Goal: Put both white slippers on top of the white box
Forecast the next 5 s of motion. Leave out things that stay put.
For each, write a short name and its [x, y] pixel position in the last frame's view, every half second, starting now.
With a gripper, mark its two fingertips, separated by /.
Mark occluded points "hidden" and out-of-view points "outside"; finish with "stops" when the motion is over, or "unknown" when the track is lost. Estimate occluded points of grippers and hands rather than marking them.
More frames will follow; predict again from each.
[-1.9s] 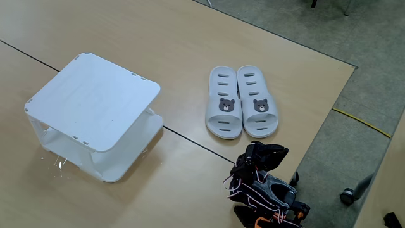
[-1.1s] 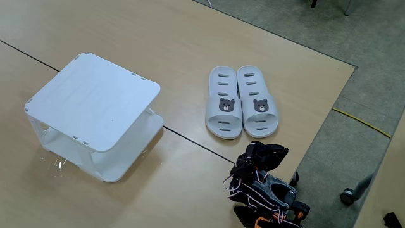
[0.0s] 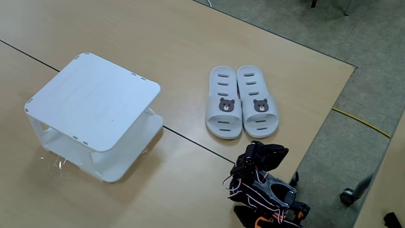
white slipper with bear face: [224, 103] [224, 103] [224, 103] [224, 103] [224, 103] [224, 103] [224, 102] [222, 100] [220, 97] stops
black robot gripper: [289, 149]/[287, 151] [289, 149]/[287, 151] [262, 142]/[261, 145] [178, 128]/[177, 132] [194, 130]/[194, 135] [218, 118]/[217, 127] [229, 106]/[230, 120] [226, 98]/[227, 115] [228, 93]/[229, 110] [228, 89]/[228, 105] [224, 86]/[225, 101]

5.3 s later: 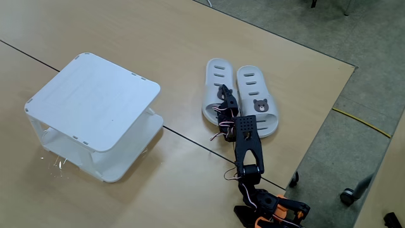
white slipper with bear face: [219, 94] [215, 81] [203, 44] [154, 51] [109, 94] [90, 109] [77, 107] [78, 113] [78, 114] [81, 115] [84, 116]
black robot gripper: [223, 84]/[224, 98] [221, 67]/[220, 77] [211, 31]/[211, 40] [167, 38]/[166, 46] [121, 75]/[121, 82] [99, 90]/[99, 97] [83, 89]/[84, 98] [82, 92]/[85, 106] [84, 98]/[88, 112] [90, 98]/[93, 116] [101, 101]/[103, 120]

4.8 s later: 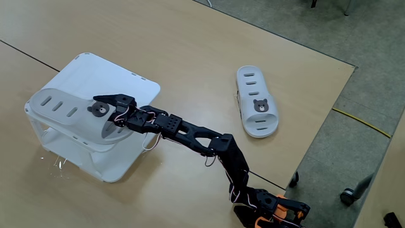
white slipper with bear face: [258, 102] [258, 102] [258, 102] [258, 102] [258, 102] [258, 102] [258, 102] [258, 101] [257, 101] [258, 97] [256, 39]
black robot gripper: [93, 98]/[97, 118] [112, 105]/[113, 122] [142, 65]/[139, 70] [165, 97]/[162, 101] [190, 120]/[190, 124] [236, 116]/[236, 122] [255, 114]/[254, 122] [260, 107]/[259, 119] [261, 93]/[259, 110] [261, 91]/[259, 100] [261, 34]/[259, 42]

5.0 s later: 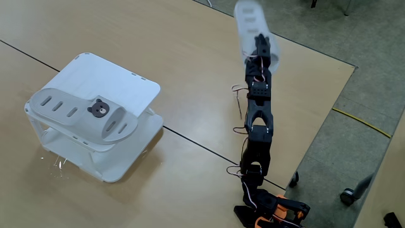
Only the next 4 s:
white slipper with bear face: [256, 39] [234, 23] [139, 57] [116, 66] [101, 73] [103, 80] [103, 85] stops
black robot gripper: [261, 34]/[259, 42] [241, 18]/[240, 25] [157, 49]/[156, 56] [131, 57]/[131, 63] [114, 62]/[115, 69] [112, 62]/[115, 77] [114, 72]/[116, 89] [126, 77]/[128, 95] [155, 63]/[152, 71]

